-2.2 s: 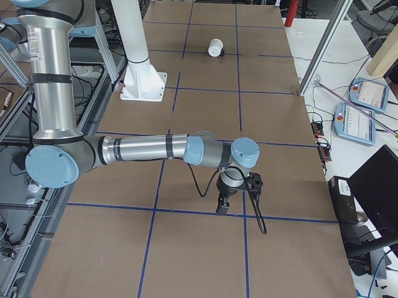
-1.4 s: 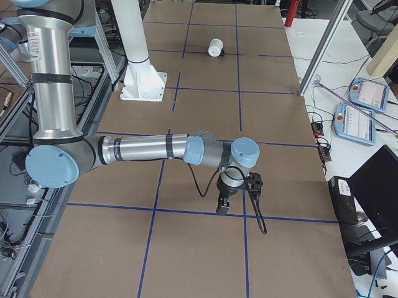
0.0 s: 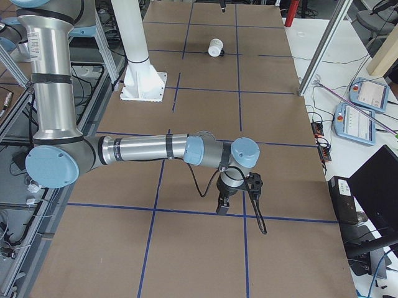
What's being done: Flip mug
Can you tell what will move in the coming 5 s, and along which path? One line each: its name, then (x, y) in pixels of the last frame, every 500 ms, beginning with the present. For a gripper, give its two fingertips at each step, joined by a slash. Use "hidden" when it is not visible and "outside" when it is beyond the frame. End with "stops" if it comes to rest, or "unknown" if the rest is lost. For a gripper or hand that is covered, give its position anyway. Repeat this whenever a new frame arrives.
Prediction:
white mug: (216, 48) (216, 48) (216, 48) (216, 48) (216, 47) (218, 46) (219, 45) (220, 46) (221, 48) (215, 64) (212, 74)
left gripper: (224, 12)/(224, 11) (222, 21)/(222, 18) (220, 29)/(220, 26) (217, 36)/(217, 34) (215, 40)/(215, 38) (216, 41)/(216, 39) (217, 41)/(217, 39) (219, 42)/(219, 41) (221, 45)/(221, 43) (216, 65)/(216, 63) (212, 77)/(212, 75)

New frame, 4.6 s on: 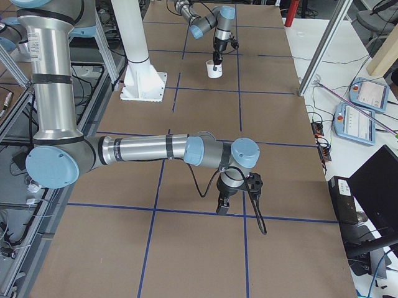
white mug: (214, 69) (211, 76) (209, 83) stops
left gripper: (215, 70)/(215, 68) (212, 80)/(212, 77) (210, 86)/(210, 83) (220, 64)/(220, 61) (226, 52)/(226, 49) outside outside outside outside outside outside

